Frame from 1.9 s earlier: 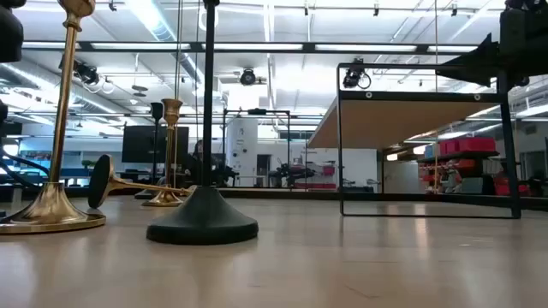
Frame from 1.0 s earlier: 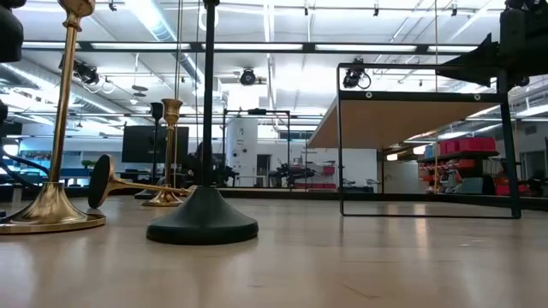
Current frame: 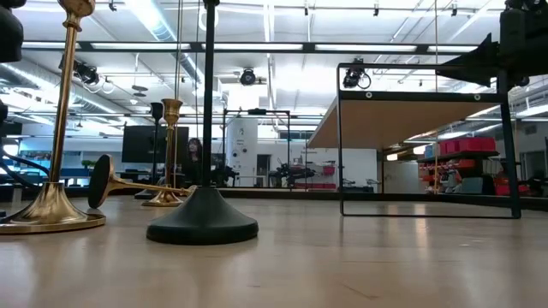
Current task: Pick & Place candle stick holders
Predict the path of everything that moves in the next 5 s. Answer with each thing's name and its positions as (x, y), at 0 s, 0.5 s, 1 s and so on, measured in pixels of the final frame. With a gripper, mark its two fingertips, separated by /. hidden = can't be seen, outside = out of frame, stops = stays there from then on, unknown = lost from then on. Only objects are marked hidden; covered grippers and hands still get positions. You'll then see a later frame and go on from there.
robot's right gripper: (434, 70)/(435, 70) (434, 70)/(435, 70) (434, 69)/(435, 70) (434, 69)/(434, 69) outside outside outside outside outside outside outside

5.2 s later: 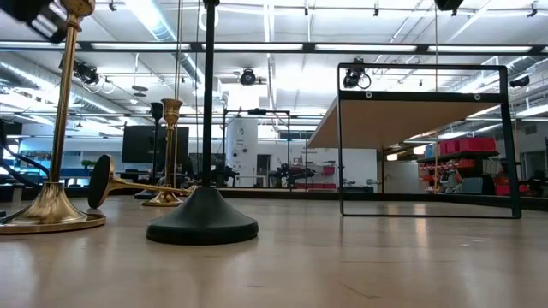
black candlestick holder: hidden hidden hidden hidden hidden hidden (81, 5) (180, 19) (279, 34) (321, 33) (332, 40)
robot's left gripper: outside outside outside (10, 59)/outside outside outside outside outside (292, 8)/(292, 8) (335, 7)/(335, 7) (342, 9)/(342, 9)
robot's right gripper: outside outside outside outside outside outside outside outside outside outside (339, 24)/(340, 26)

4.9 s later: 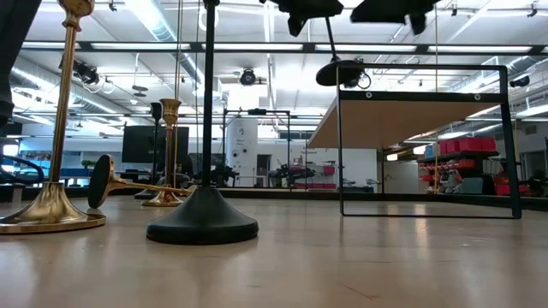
black candlestick holder: (333, 39) (328, 44) (328, 44) (328, 44) (326, 44) (327, 47) (332, 45) (377, 39) (390, 48) (383, 59) (374, 76)
robot's left gripper: (342, 9)/(342, 9) (338, 15)/(338, 15) (338, 15)/(338, 15) (338, 15)/(338, 15) (338, 16)/(338, 15) (338, 16)/(338, 14) (335, 20)/(335, 18) (322, 25)/(323, 17) (320, 29)/(322, 17) (321, 27)/(323, 15) (324, 22)/(326, 9)
robot's right gripper: (349, 18)/(350, 20) (326, 36)/(331, 46) (314, 25)/(324, 41) (305, 39)/(316, 50) (306, 38)/(314, 48) (309, 42)/(310, 43) (316, 40)/(316, 40) (361, 41)/(361, 41) (374, 56)/(374, 57) (370, 68)/(371, 68) (362, 91)/(362, 91)

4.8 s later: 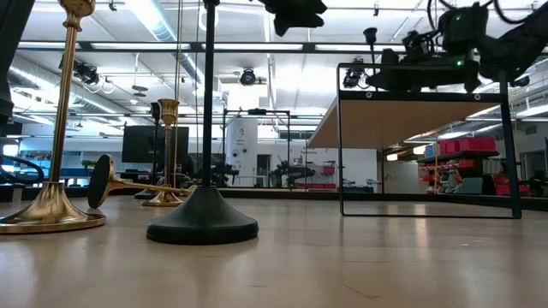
black candlestick holder: (374, 71) (373, 82) (371, 94) stops
robot's left gripper: (324, 22)/(325, 9) (324, 22)/(326, 9) (323, 23)/(326, 10) (323, 23)/(325, 10) (323, 23)/(325, 10) (319, 28)/(320, 16) (318, 28)/(320, 15) (293, 16)/outside (204, 37)/(200, 22) (129, 89)/(130, 83) (149, 125)/(155, 124)
robot's right gripper: (363, 85)/(363, 85) (360, 103)/(361, 103) (360, 111)/(360, 111) (356, 114)/(358, 116) (360, 107)/(366, 112) (373, 89)/(379, 97) (408, 1)/(390, 22) outside outside outside outside

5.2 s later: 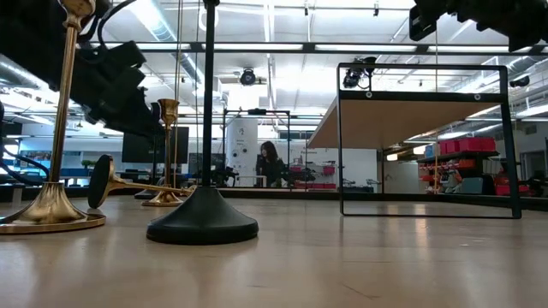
short gold candlestick holder: (168, 155) (168, 155) (168, 155) (167, 155) (185, 115) (212, 42) (262, 5) (305, 3) (332, 5) stops
robot's left gripper: (156, 128)/(164, 126) (162, 130)/(168, 125) (174, 124)/(179, 119) (176, 123)/(177, 122) (189, 95)/(190, 94) (221, 8)/(222, 6) outside outside outside outside outside
robot's right gripper: outside outside outside outside outside outside/(388, 11) outside/(372, 11) outside/(351, 9) outside/(337, 13) outside outside

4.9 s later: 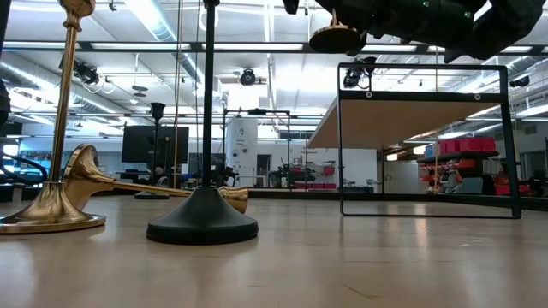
short gold candlestick holder: (334, 7) (335, 9) (357, 25) (352, 45) (333, 79) (333, 90) (337, 97) (337, 98) (334, 99) (329, 102) (323, 107)
robot's right gripper: outside outside (339, 22)/(339, 23) (338, 47)/(338, 48) (321, 82)/(322, 82) (322, 94)/(322, 94) (317, 106)/(317, 106) (318, 104)/(318, 104) (318, 101)/(318, 101) (320, 106)/(320, 107) (317, 111)/(317, 111)

